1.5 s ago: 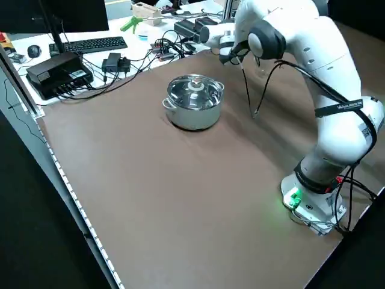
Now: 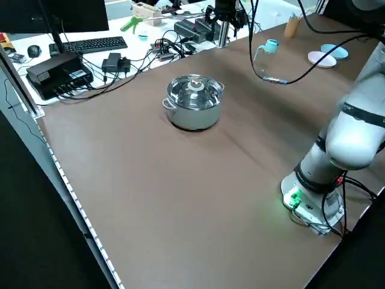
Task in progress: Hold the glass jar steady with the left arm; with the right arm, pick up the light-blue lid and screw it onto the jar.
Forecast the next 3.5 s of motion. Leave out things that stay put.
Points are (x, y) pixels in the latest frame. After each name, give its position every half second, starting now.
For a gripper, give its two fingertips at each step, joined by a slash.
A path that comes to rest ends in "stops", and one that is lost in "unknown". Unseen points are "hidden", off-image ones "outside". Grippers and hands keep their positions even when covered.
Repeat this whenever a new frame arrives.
black robot gripper: (212, 35)/(235, 37) (212, 15)/(237, 18) (209, 13)/(233, 16) (205, 13)/(229, 16) (203, 12)/(227, 15) (206, 10)/(230, 13) (208, 9)/(233, 12) (210, 8)/(235, 11)

